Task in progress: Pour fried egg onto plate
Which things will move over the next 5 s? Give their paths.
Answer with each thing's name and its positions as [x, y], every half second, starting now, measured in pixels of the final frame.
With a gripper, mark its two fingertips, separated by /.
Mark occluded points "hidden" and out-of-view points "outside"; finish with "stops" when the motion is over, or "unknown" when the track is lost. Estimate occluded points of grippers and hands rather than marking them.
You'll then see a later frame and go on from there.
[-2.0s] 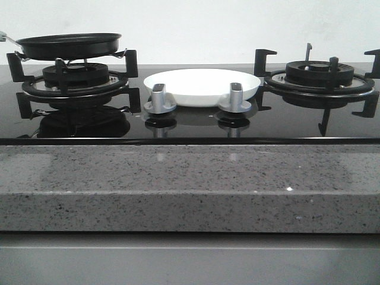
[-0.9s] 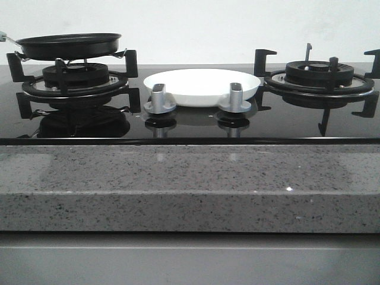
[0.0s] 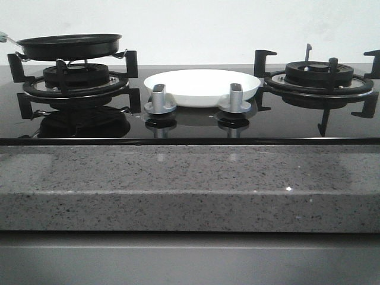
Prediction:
white plate: [202, 87] [202, 87] [202, 87] [202, 87] [202, 87] [202, 87] [202, 87] [202, 87] [200, 88] [200, 78] [191, 65]
right gripper: outside outside outside outside outside [251, 52]/[269, 49] [242, 75]/[259, 71] [242, 83]/[255, 80] [243, 85]/[249, 83] [242, 65]/[246, 63] [238, 55]/[244, 54]

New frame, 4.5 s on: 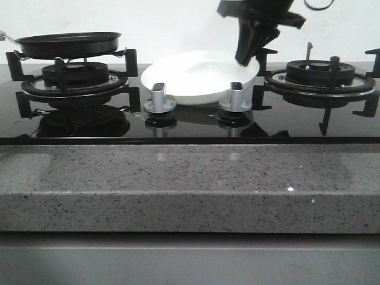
white plate: [200, 78] [191, 65] [182, 52] [185, 65] [191, 83] stops
right gripper: [242, 65]/[246, 64] [238, 55]/[244, 54] [235, 46]/[241, 45] [242, 57]/[248, 56] [251, 74]/[256, 72] stops

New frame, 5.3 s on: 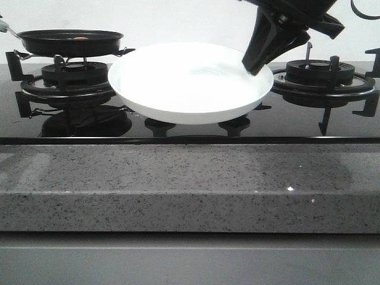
black frying pan: [69, 43] [95, 30] [120, 17] [142, 8] [152, 11] [162, 14] [163, 13] [161, 10] [149, 5] [123, 4] [102, 20]
fried egg: [79, 40] [101, 29] [123, 18] [143, 11] [156, 17] [170, 23] [179, 24] [191, 42] [205, 77] stops

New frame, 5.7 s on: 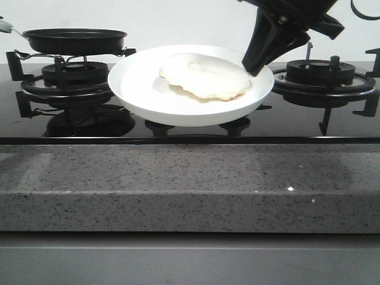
white plate: [191, 86] [191, 86] [191, 86] [191, 86] [191, 86] [191, 86] [191, 86] [191, 86] [189, 82] [198, 41] [204, 77]
fried egg: [205, 77] [205, 77] [205, 77] [205, 77] [205, 77] [205, 77] [205, 77] [205, 77] [204, 73] [208, 38] [213, 72]
right gripper: [251, 75]/[256, 73] [251, 75]/[256, 73] [251, 75]/[256, 73] [251, 75]/[256, 73] [251, 75]/[256, 73] [251, 75]/[256, 73] [251, 75]/[256, 73] [251, 75]/[256, 73] [249, 71]/[255, 69] [246, 41]/[251, 39] [250, 74]/[255, 72]
left gripper: outside [8, 6]/[7, 40] [8, 13]/[7, 40] [9, 21]/[8, 40] [9, 30]/[8, 40] outside outside outside outside outside outside

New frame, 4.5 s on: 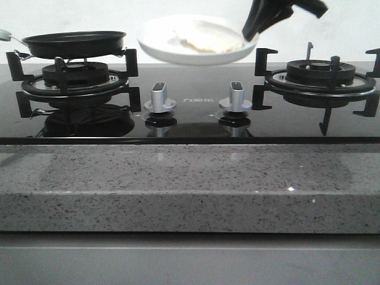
white plate: [198, 40] [204, 76] [204, 87] stops
fried egg: [208, 38] [213, 72] [212, 81] stops
right gripper: [246, 40]/[251, 39] [250, 74]/[255, 72] [251, 69]/[260, 74] [267, 11]/[273, 15] outside outside outside outside outside outside outside

